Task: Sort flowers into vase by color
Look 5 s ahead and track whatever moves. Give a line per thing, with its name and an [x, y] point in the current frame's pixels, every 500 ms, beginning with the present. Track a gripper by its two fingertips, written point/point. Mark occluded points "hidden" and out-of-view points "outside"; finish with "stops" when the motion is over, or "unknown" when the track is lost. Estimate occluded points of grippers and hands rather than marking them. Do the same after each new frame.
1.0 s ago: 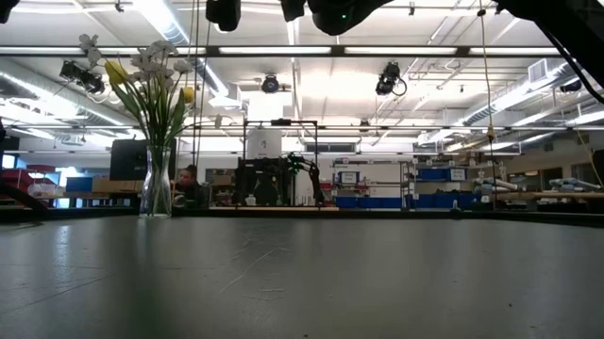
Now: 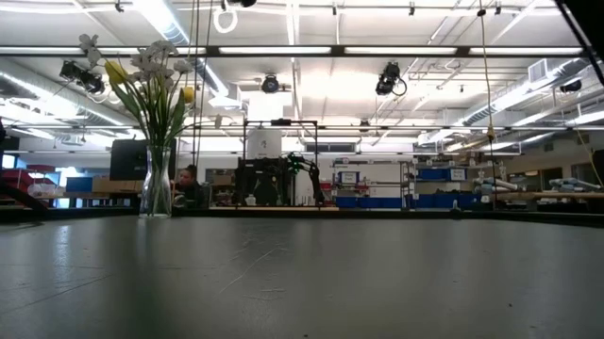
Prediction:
left gripper: outside outside outside outside [138, 23]/[134, 19] [142, 50]/[138, 46] [144, 65]/[140, 62] [153, 82]/[149, 79] [155, 91]/[151, 89] [161, 91]/[158, 89] [161, 90]/[158, 87]
right gripper: outside outside outside outside outside [445, 24]/[446, 19] [454, 42]/[456, 37] [457, 60]/[460, 55] [463, 62]/[466, 57] [470, 60]/[473, 56] [468, 77]/[471, 72]

